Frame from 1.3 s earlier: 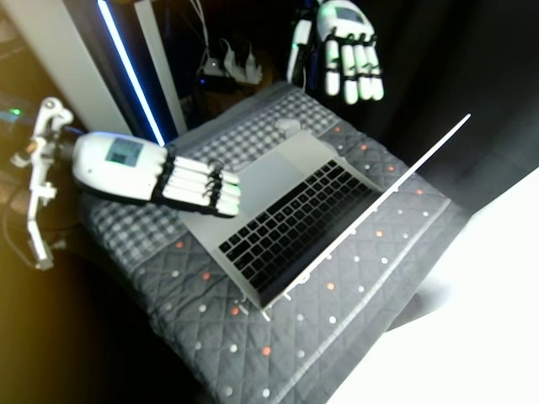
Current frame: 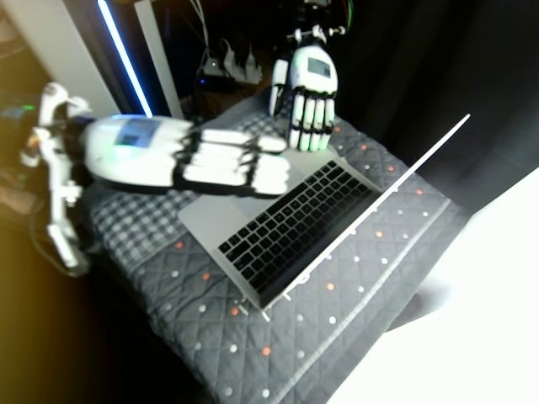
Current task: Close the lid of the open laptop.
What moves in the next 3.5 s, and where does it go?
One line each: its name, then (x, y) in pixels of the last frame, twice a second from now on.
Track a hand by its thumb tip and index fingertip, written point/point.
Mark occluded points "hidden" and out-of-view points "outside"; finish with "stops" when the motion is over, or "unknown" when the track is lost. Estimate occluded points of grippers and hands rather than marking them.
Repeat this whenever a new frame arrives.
silver laptop: (302, 213) (302, 213) (302, 213) (289, 200) (279, 191) (278, 198) (276, 204) (276, 205)
left robot hand: (205, 135)/(286, 145) (249, 154)/(344, 181) (293, 173)/(403, 216) (253, 153)/(331, 182) (216, 141)/(266, 158) (195, 159)/(235, 176) (184, 169)/(231, 184) (173, 146)/(242, 157)
right robot hand: (272, 114)/(293, 147) (267, 116)/(290, 151) (261, 117)/(287, 155) (270, 106)/(298, 126) (287, 90)/(314, 94) (331, 64)/(346, 61) (332, 66)/(346, 67) (331, 66)/(357, 68)

